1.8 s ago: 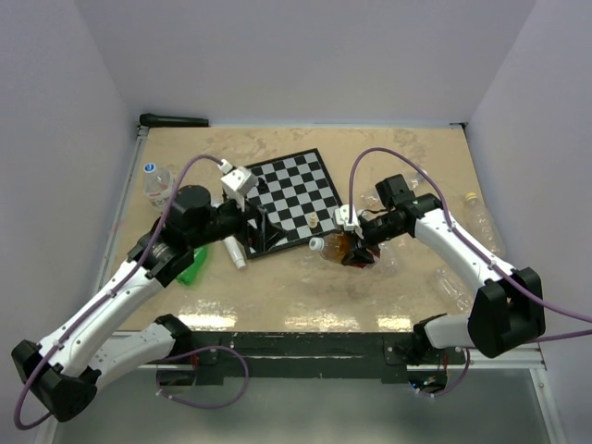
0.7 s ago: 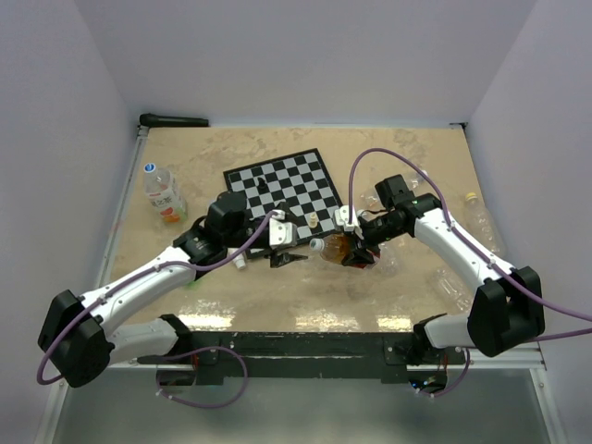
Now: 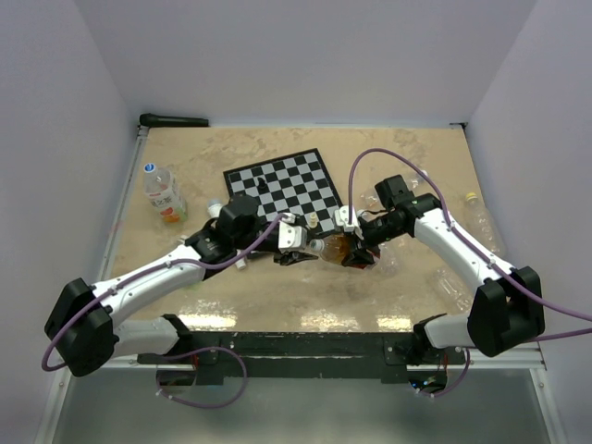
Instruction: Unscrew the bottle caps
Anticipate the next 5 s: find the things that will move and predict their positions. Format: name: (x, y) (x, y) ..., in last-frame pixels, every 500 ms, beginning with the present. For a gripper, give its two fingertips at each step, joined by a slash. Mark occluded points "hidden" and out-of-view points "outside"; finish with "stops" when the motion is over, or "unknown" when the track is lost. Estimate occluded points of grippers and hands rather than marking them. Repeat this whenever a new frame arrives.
amber tea bottle with red label: (344, 249) (345, 250) (345, 249) (345, 249) (354, 237) (378, 206) (394, 190) (395, 189) (395, 189) (389, 186) (383, 181)
small white bottle cap: (315, 244) (315, 245) hidden hidden hidden hidden hidden hidden (357, 176) stops
robot's left gripper: (319, 239)/(318, 256) (317, 239)/(319, 247) (303, 223)/(310, 223) (291, 215)/(298, 216) (297, 214)/(304, 217) (327, 185)/(334, 187) (352, 158)/(358, 158) (346, 167)/(352, 165) (340, 163)/(354, 159) (320, 140)/(343, 151) (345, 203)/(360, 220)
robot's right gripper: (343, 263)/(340, 247) (343, 263)/(340, 248) (343, 263)/(340, 247) (343, 263)/(340, 248) (346, 259)/(344, 244) (369, 214)/(376, 201) (385, 194)/(397, 183) (385, 194)/(397, 183) (385, 194)/(397, 184) (378, 194)/(387, 184) (367, 189)/(375, 185)

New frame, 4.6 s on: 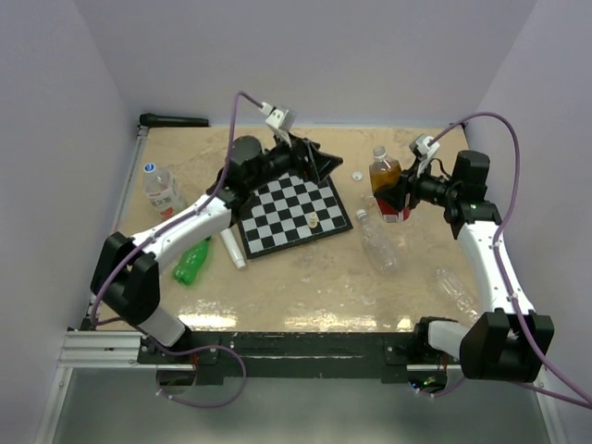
amber tea bottle with red label: (388, 186) (382, 182) (379, 182) (378, 180) (375, 183) (368, 193) (364, 195) (366, 155) (375, 144) (375, 151) (375, 151)
robot's left gripper: (320, 147)/(342, 160) (347, 200)/(363, 217) (367, 196)/(388, 208) (376, 202)/(395, 212) (368, 204)/(385, 219) (356, 209)/(371, 229) (343, 212)/(358, 231) (280, 170)/(305, 193) (253, 201)/(279, 225) (249, 205)/(275, 229) (249, 205)/(275, 230)
robot's right gripper: (376, 192)/(386, 183) (365, 191)/(372, 188) (363, 187)/(370, 185) (365, 184)/(372, 183) (360, 190)/(369, 186) (359, 184)/(370, 176) (353, 189)/(360, 183) (366, 141)/(380, 134) (370, 135)/(387, 130) (370, 141)/(389, 135) (367, 138)/(395, 129)

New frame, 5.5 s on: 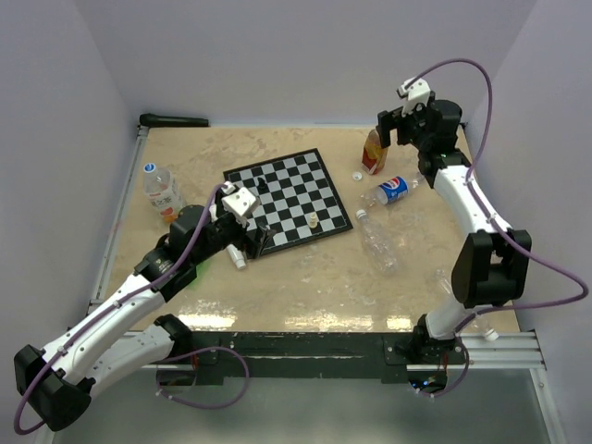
clear plastic bottle with blue-and-white cap: (377, 241) (377, 241) (377, 241) (377, 241) (377, 241) (379, 241) (383, 241) (387, 244) (385, 241) (379, 237) (364, 229)
robot's left gripper: (249, 206)/(275, 230) (250, 207)/(275, 231) (255, 199)/(280, 225) (259, 196)/(284, 222) (257, 203)/(281, 228) (256, 202)/(281, 227) (256, 203)/(281, 228) (256, 203)/(281, 228) (257, 203)/(281, 229) (260, 203)/(284, 228) (287, 217)/(304, 229)
robot's right gripper: (378, 127)/(409, 113) (395, 137)/(430, 119) (392, 163)/(426, 144) (386, 197)/(413, 169) (369, 239)/(387, 216) (367, 246)/(387, 225) (373, 251)/(387, 237) (379, 256)/(391, 241) (382, 262)/(390, 245) (373, 253)/(380, 234) (355, 245)/(359, 226)

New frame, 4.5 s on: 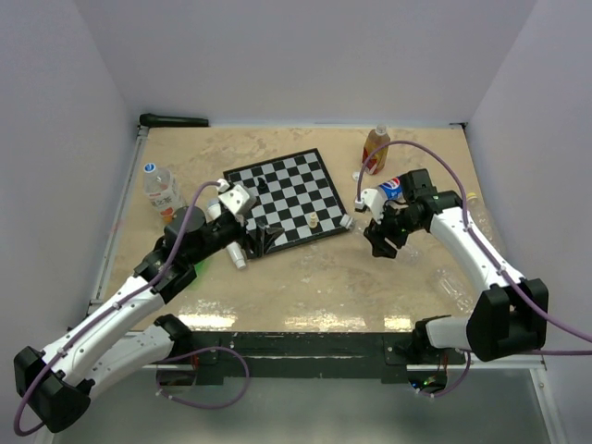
clear plastic bottle with blue-and-white cap: (380, 238) (365, 229) (356, 225) (353, 227) (351, 228) (350, 228) (349, 228) (346, 230) (341, 231) (336, 233) (327, 231)
robot's left gripper: (259, 203)/(283, 228) (284, 217)/(302, 230) (314, 226)/(329, 229) (315, 222)/(327, 223) (311, 217)/(325, 218) (308, 216)/(321, 216) (306, 217)/(319, 216) (308, 218)/(320, 216) (319, 216)/(325, 216) (310, 213)/(316, 216) (305, 209)/(312, 213)
robot's right gripper: (374, 253)/(381, 235) (356, 246)/(360, 227) (345, 243)/(346, 224) (341, 248)/(342, 229) (340, 251)/(340, 233) (339, 252)/(338, 233) (338, 252)/(338, 234) (338, 252)/(338, 234) (337, 254)/(337, 236) (336, 262)/(334, 234) (333, 265)/(330, 238)

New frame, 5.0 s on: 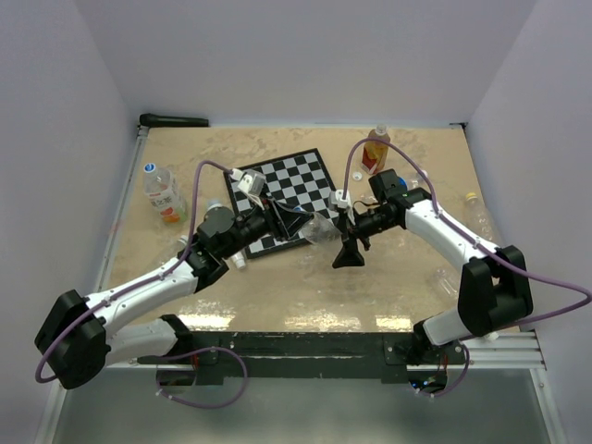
clear plastic bottle with blue-and-white cap: (327, 230) (326, 228) (324, 226) (322, 219) (323, 206) (323, 200) (323, 199) (325, 201) (316, 210) (296, 230) (290, 250)
robot's left gripper: (305, 209)/(312, 213) (306, 205)/(312, 209) (304, 203)/(310, 208) (279, 203)/(297, 218) (290, 222)/(304, 233) (307, 220)/(322, 229) (319, 210)/(335, 217) (322, 198)/(340, 202) (329, 203)/(332, 204) (299, 217)/(306, 224) (296, 245)/(301, 255)
robot's right gripper: (333, 266)/(330, 239) (332, 267)/(329, 240) (330, 256)/(328, 247) (330, 256)/(329, 244) (328, 244)/(329, 235) (326, 241)/(328, 233) (328, 239)/(329, 231) (327, 245)/(327, 237) (330, 254)/(328, 235) (341, 261)/(337, 230) (341, 239)/(337, 206)

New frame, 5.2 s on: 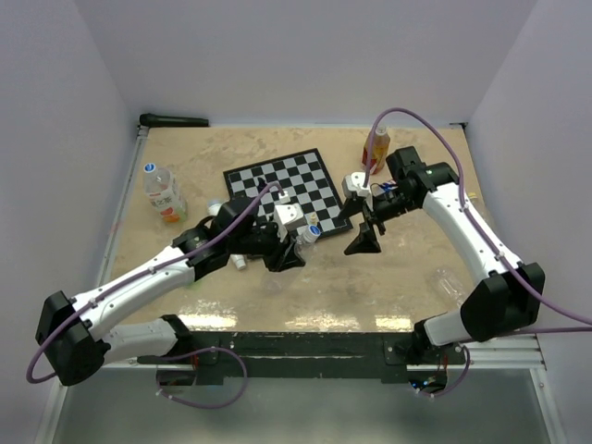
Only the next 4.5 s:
clear plastic bottle with blue-and-white cap: (291, 259) (300, 263) (300, 262) (299, 261) (298, 259) (299, 251) (298, 247) (299, 249) (297, 250) (291, 244)
robot's left gripper: (300, 252)/(305, 262) (309, 257)/(312, 267) (310, 255)/(313, 265) (307, 253)/(311, 264) (293, 237)/(307, 267) (284, 241)/(296, 274) (298, 234)/(307, 267) (305, 256)/(306, 263) (298, 253)/(300, 263) (289, 249)/(292, 258)
robot's right gripper: (344, 252)/(337, 220) (333, 244)/(327, 212) (322, 240)/(320, 226) (322, 240)/(320, 228) (323, 242)/(322, 234) (335, 234)/(335, 226) (334, 234)/(334, 226) (337, 242)/(335, 233) (338, 253)/(331, 228) (344, 245)/(344, 210)

